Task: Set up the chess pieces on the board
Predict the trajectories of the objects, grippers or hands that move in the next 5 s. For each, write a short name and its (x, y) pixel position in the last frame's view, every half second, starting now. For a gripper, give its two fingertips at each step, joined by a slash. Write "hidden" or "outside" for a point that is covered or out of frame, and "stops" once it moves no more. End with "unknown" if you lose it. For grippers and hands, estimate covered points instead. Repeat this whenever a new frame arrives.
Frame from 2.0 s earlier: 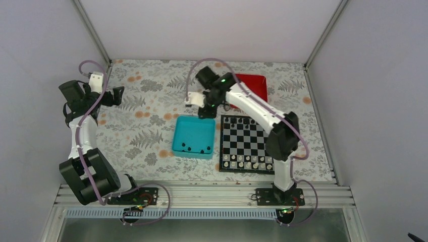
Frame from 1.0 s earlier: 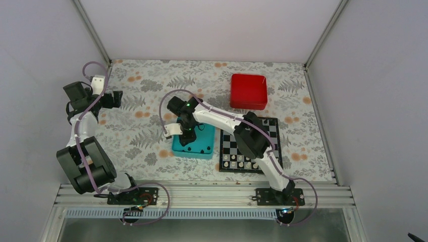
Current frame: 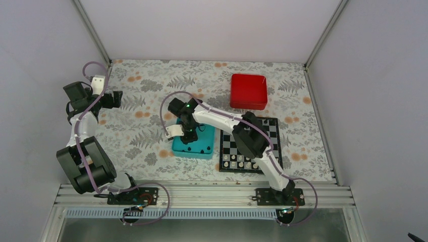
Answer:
robot's left gripper: (101, 90)/(122, 92) (102, 90)/(122, 92) (104, 89)/(123, 92) (103, 88)/(123, 91) (103, 88)/(123, 91) (103, 88)/(123, 91) (103, 88)/(123, 91) (110, 83)/(129, 89) (176, 88)/(176, 88) (192, 117)/(192, 118) (195, 108)/(195, 121)
robot's right gripper: (185, 142)/(185, 141) (221, 103)/(222, 102) (248, 121)/(249, 120) (253, 123)/(254, 122) (252, 125)/(253, 124) (252, 127)/(253, 125) (251, 120)/(254, 116) (225, 97)/(228, 89) (230, 101)/(235, 91) (238, 105)/(244, 96) (241, 107)/(246, 98)

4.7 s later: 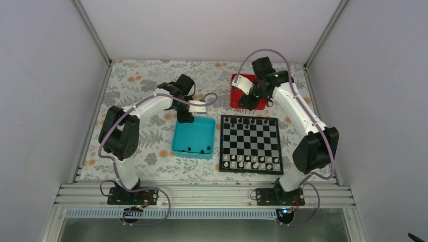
teal tray: (194, 136) (194, 137) (194, 135) (196, 134) (190, 133) (184, 131) (184, 126) stops
black pawn: (189, 148) (189, 148) (190, 147) (193, 146) (190, 145) (188, 142) (190, 136) stops
black pawn: (202, 152) (202, 152) (203, 149) (206, 147) (202, 143) (199, 136) (200, 129) stops
black pawn: (209, 148) (209, 148) (209, 145) (211, 142) (206, 137) (202, 131) (201, 123) stops
black pawn: (183, 151) (183, 151) (185, 149) (188, 150) (185, 149) (185, 146) (189, 141) (192, 139) stops
robot's left gripper: (192, 110)/(192, 122) (195, 111)/(195, 121) (195, 115)/(195, 117) (192, 117)/(192, 117) (181, 117)/(181, 117) (171, 118)/(171, 118) (168, 117)/(169, 117) (165, 118)/(167, 119) (166, 120)/(171, 123) (162, 107)/(171, 112) (146, 115)/(146, 115)
robot's right gripper: (240, 106)/(245, 96) (241, 107)/(247, 99) (242, 107)/(248, 98) (242, 107)/(248, 99) (242, 108)/(248, 99) (243, 110)/(248, 101) (244, 111)/(249, 103) (244, 111)/(250, 103) (244, 110)/(249, 102) (224, 109)/(228, 100) (209, 122)/(209, 120)

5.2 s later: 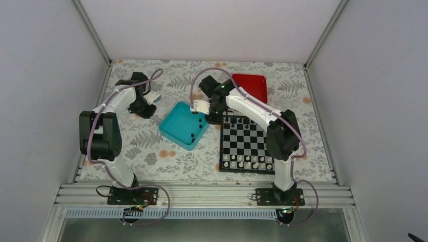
black pawn: (192, 135) (192, 135) (195, 132) (198, 130) stops
black pawn: (200, 126) (200, 126) (200, 123) (198, 119) (198, 118) (198, 118) (198, 118) (198, 118) hidden hidden hidden
black pawn: (200, 120) (200, 120) (198, 118) (194, 114) (193, 114) (193, 114) (193, 114) hidden hidden hidden hidden
black pawn: (193, 140) (193, 140) (197, 138) (203, 133) stops
robot's left gripper: (149, 117)/(149, 117) (155, 124)/(155, 124) (162, 129)/(162, 129) (166, 136)/(166, 136) (161, 134)/(167, 139) (132, 111)/(147, 119) (125, 103)/(142, 109) stops
robot's right gripper: (209, 123)/(209, 122) (210, 129)/(210, 128) (207, 126)/(207, 125) (208, 120)/(208, 119) (208, 119)/(209, 114) (197, 111)/(199, 104) (194, 118)/(195, 113) (195, 120)/(197, 114) (197, 121)/(198, 114) (197, 119)/(198, 118) (198, 110)/(198, 109)

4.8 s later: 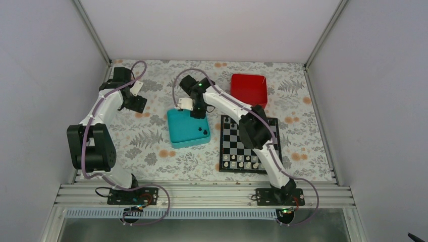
robot's left gripper: (125, 101)/(143, 107) (126, 98)/(143, 104) (129, 96)/(146, 102) (129, 96)/(147, 102) (129, 96)/(147, 102) (130, 98)/(147, 104) (130, 100)/(147, 105) (130, 100)/(147, 106) (129, 99)/(146, 105) (134, 97)/(150, 104) (137, 102)/(152, 108)
robot's right gripper: (197, 116)/(197, 115) (221, 111)/(221, 110) (252, 125)/(253, 124) (257, 125)/(258, 124) (259, 126)/(259, 125) (258, 125)/(259, 124) (258, 126)/(259, 124) (258, 127)/(260, 126) (256, 113)/(260, 108) (204, 101)/(207, 93) (189, 114)/(190, 108)

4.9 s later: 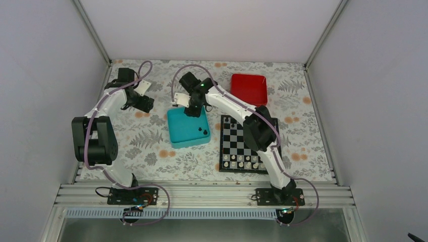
robot's right gripper: (189, 115)/(191, 109) (192, 115)/(193, 109) (194, 116)/(196, 109) (195, 118)/(197, 111) (194, 117)/(196, 110) (193, 117)/(195, 110) (193, 116)/(194, 114) (195, 111)/(196, 109) (246, 111)/(247, 110) (270, 130)/(271, 129) (267, 129)/(268, 128)

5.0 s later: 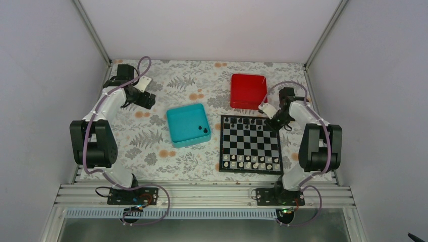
robot's right gripper: (267, 129)/(268, 128) (266, 128)/(267, 127) (266, 128)/(268, 126) (262, 120)/(265, 117) (218, 112)/(220, 106) (194, 125)/(195, 119) (198, 128)/(199, 121) (201, 128)/(201, 123) (201, 125)/(201, 124) (237, 99)/(238, 97) (276, 127)/(278, 126)

